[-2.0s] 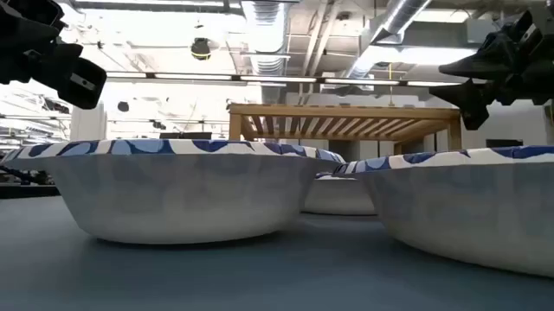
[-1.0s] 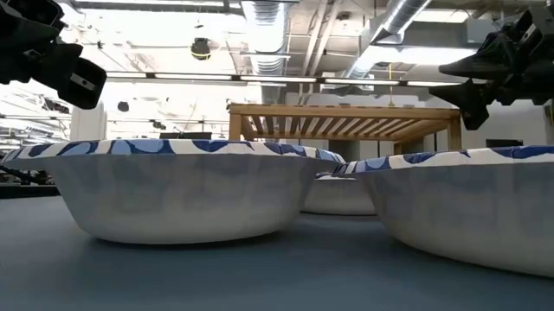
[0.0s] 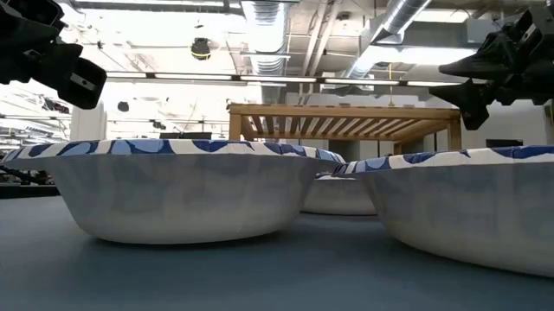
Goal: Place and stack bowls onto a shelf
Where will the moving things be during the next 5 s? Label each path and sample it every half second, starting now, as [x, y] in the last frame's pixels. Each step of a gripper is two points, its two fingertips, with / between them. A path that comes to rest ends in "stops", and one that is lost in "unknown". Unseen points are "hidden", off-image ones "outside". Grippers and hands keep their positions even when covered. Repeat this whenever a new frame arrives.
robot's left gripper: [84, 52]/[65, 38] [97, 57]/[85, 41] [123, 67]/[119, 52] [136, 78]/[135, 64] [139, 82]/[138, 69] [141, 71]/[140, 58] [141, 64]/[140, 51] [141, 70]/[141, 57] [141, 73]/[141, 61] stops
robot's right gripper: [436, 79]/[427, 97] [436, 79]/[427, 97] [436, 79]/[427, 97] [435, 74]/[428, 96] [433, 76]/[428, 102] [447, 9]/[437, 39] [461, 66]/[468, 87] [502, 131]/[513, 137] [498, 165]/[506, 167] [511, 188]/[518, 187] [519, 186]/[520, 186]

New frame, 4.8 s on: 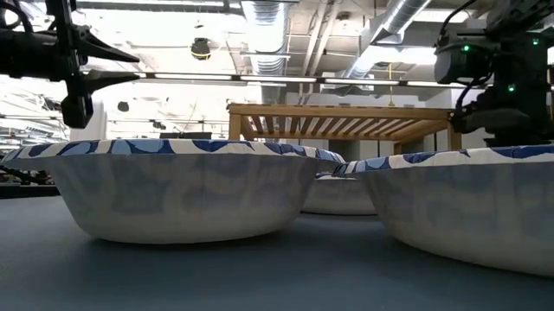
yellow plastic bowl: hidden hidden [440, 45] [379, 39] [320, 59] [277, 82] [276, 88] [276, 93] stops
robot's right gripper: [520, 191]/[520, 191] [506, 162]/[507, 162] [471, 78]/[471, 78] [390, 44]/[391, 45] [318, 67]/[318, 67] [291, 91]/[291, 91] [289, 92]/[292, 95] [302, 73]/[310, 82] [381, 26]/[391, 34] [443, 112]/[462, 115] [397, 148]/[417, 159]

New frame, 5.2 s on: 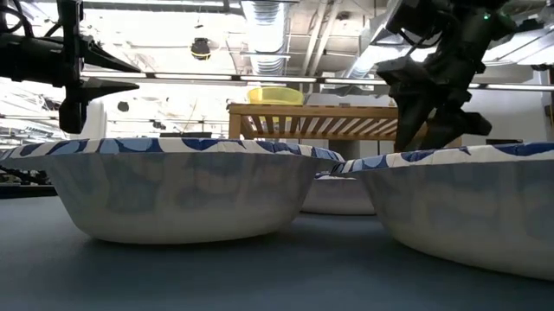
blue-rimmed white paper bowl: [345, 193] [346, 190] [348, 183] [354, 80] hidden [365, 50] [373, 92] [375, 103] stops
robot's right gripper: [397, 150]/[417, 163] [390, 187]/[410, 196] [396, 179]/[397, 179] [400, 107]/[400, 108] outside [399, 56]/[399, 56] [404, 97]/[404, 97] [403, 108]/[406, 110] [398, 106]/[406, 112] [396, 85]/[406, 93] [424, 46]/[435, 54]

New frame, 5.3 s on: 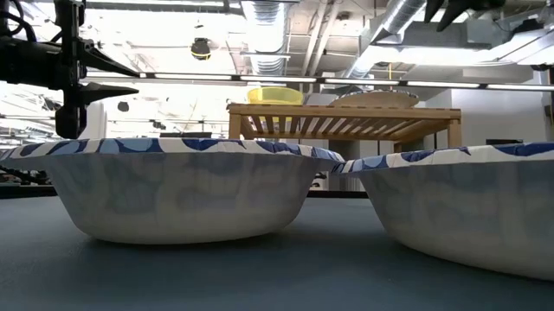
blue-rimmed white paper bowl: hidden hidden hidden hidden hidden hidden hidden hidden hidden [186, 71] [269, 7]
robot's right gripper: [426, 23]/[438, 32] [388, 53]/[400, 59] [298, 75]/[317, 87] [238, 152]/[266, 165] [237, 163]/[267, 176] [234, 159]/[260, 171] [220, 191]/[248, 203] [235, 187]/[240, 189] [220, 146]/[221, 146] [247, 75]/[248, 76] [330, 3]/[331, 4]

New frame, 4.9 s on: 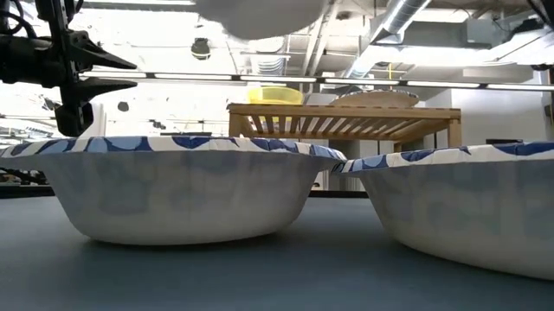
blue-rimmed white paper bowl: [258, 9] [334, 0] [383, 53] [372, 77] [368, 94] [369, 97] stops
robot's right gripper: [322, 12]/[323, 12] outside [421, 44]/[421, 44] [400, 81]/[401, 81] [396, 96]/[397, 96] [395, 94]/[401, 98] [403, 76]/[419, 86] [428, 33]/[446, 52] [544, 45]/outside outside outside

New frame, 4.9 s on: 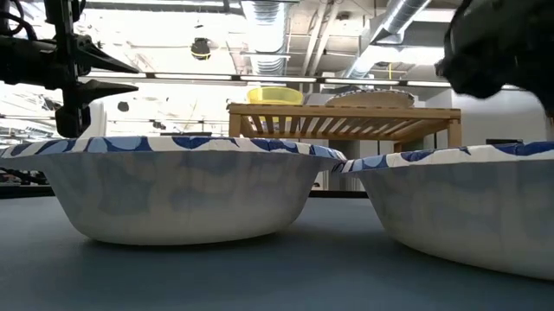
blue-rimmed white paper bowl: [502, 209] [500, 211] [493, 143] [390, 0] [381, 26] [374, 66] [369, 84] [369, 91] [370, 96] stops
robot's right gripper: outside outside outside outside/[452, 0] [419, 36]/[419, 36] [404, 69]/[405, 70] [400, 87]/[401, 88] [395, 89]/[405, 95] [400, 66]/[415, 77] [380, 43]/[399, 60] [298, 104]/[321, 129]

